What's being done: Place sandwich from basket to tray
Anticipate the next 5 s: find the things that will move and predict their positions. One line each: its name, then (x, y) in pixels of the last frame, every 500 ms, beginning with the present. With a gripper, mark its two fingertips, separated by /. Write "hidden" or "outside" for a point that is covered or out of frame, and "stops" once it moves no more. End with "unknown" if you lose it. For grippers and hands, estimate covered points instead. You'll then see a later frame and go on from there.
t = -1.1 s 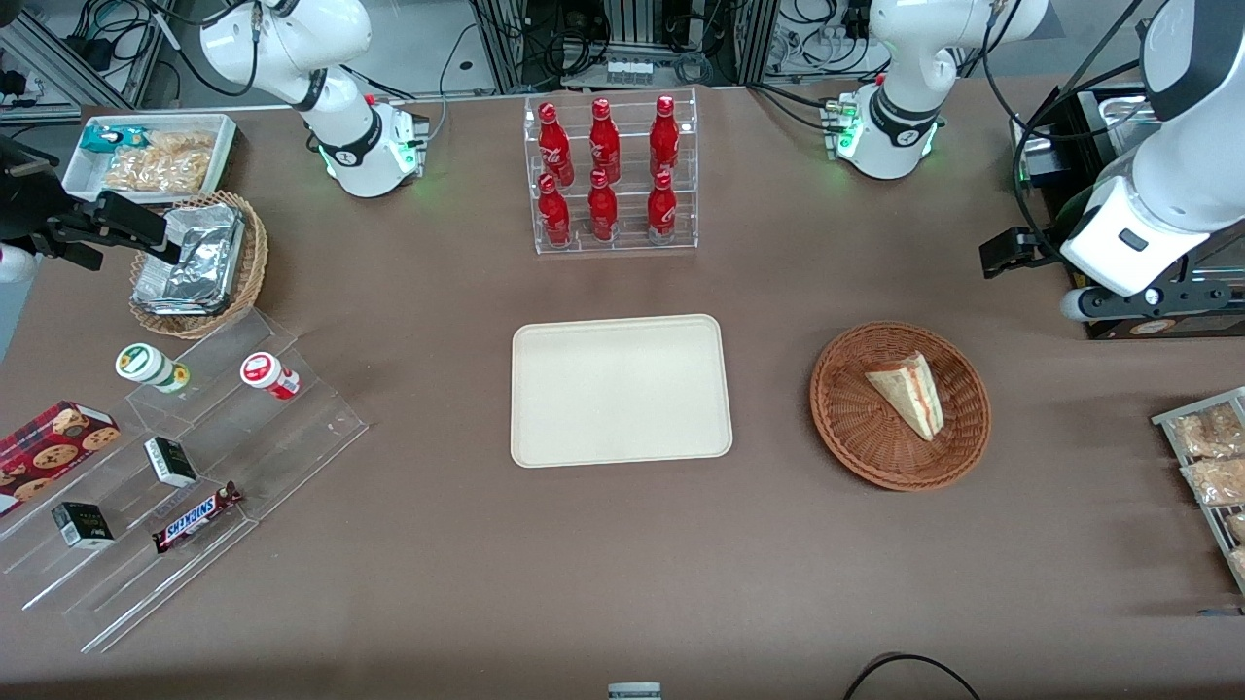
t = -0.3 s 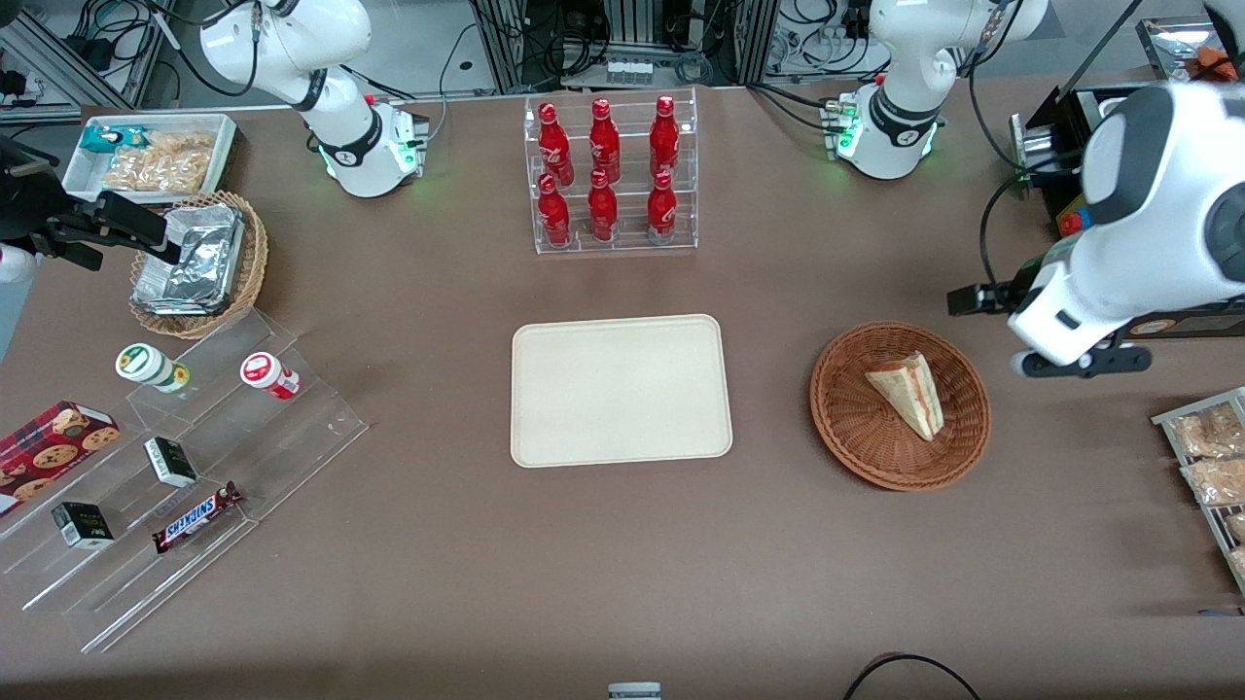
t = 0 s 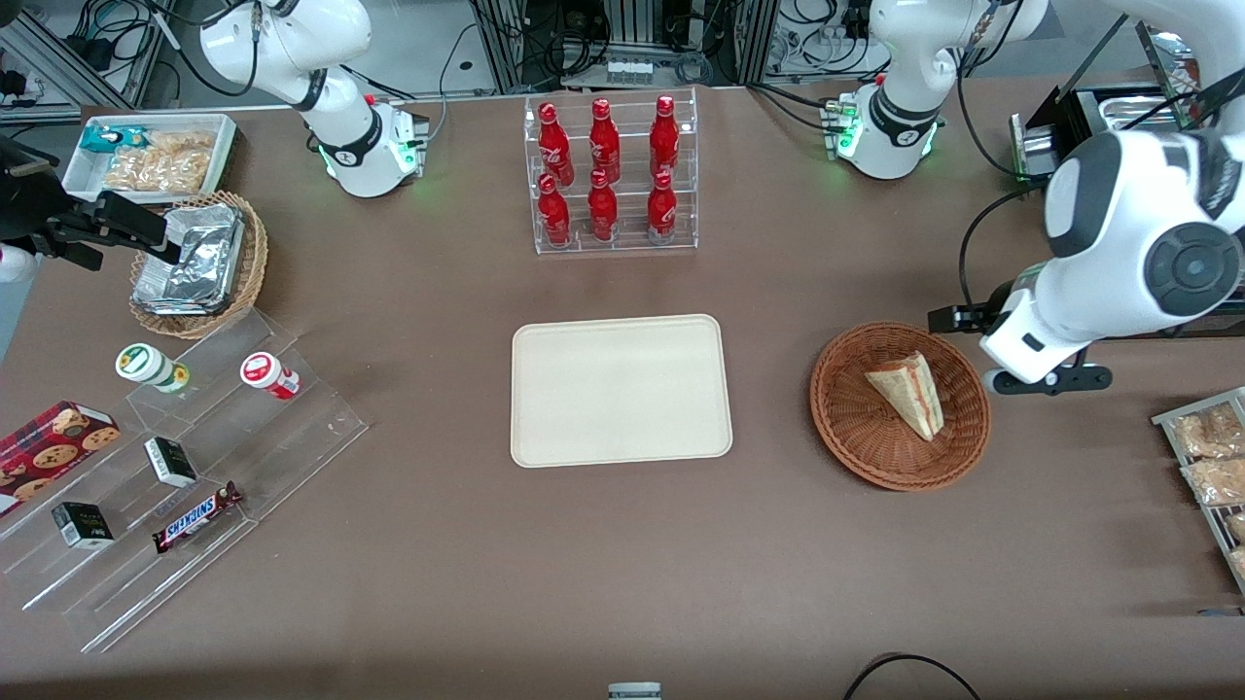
triangular sandwich: (908, 393) (908, 393) (908, 393) (908, 393) (908, 393) (908, 393) (887, 387) (818, 382) (722, 380) (663, 380) (640, 380)
gripper: (939, 326)/(1004, 322) (915, 345)/(975, 341) (901, 365)/(954, 351) (899, 385)/(938, 352) (887, 393)/(922, 358) (892, 385)/(910, 370) (896, 372)/(904, 366) (809, 355)/(819, 352) (706, 357)/(714, 355) (641, 354)/(648, 352) (617, 354)/(625, 352)

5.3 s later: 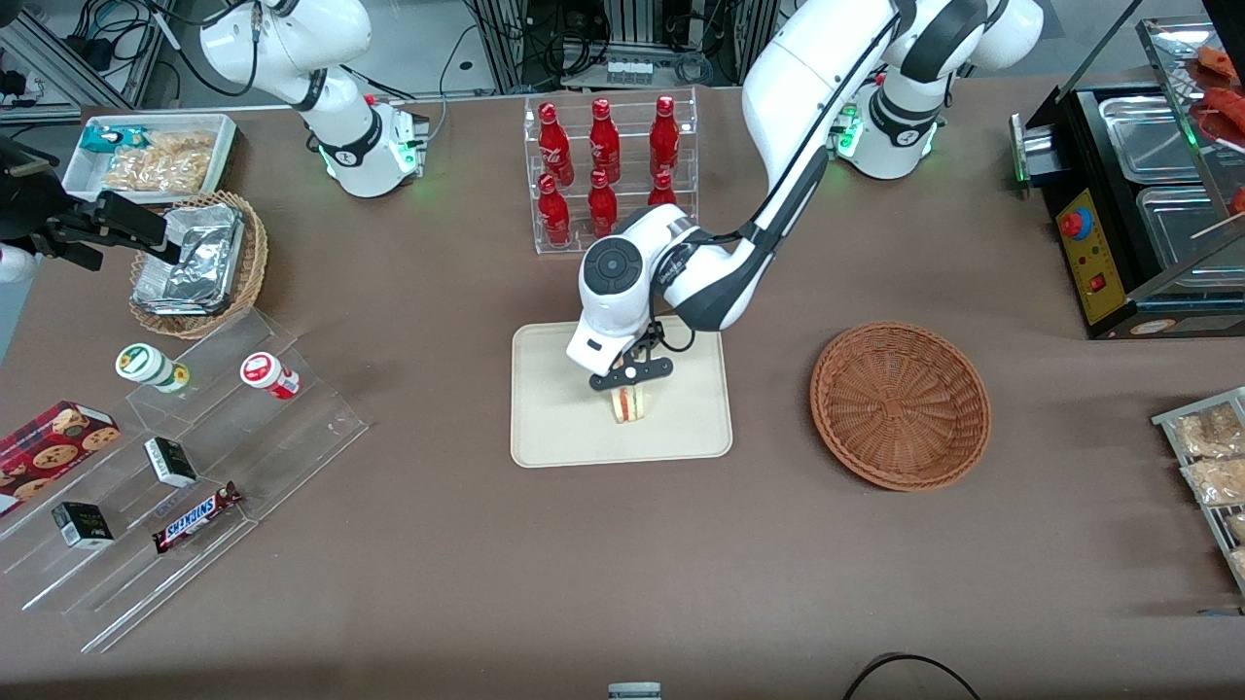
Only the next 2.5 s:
gripper: (610, 361)/(633, 355) (601, 365)/(654, 351) (685, 364)/(741, 346) (767, 381)/(827, 365) (851, 361)/(917, 351) (960, 283)/(1035, 288)

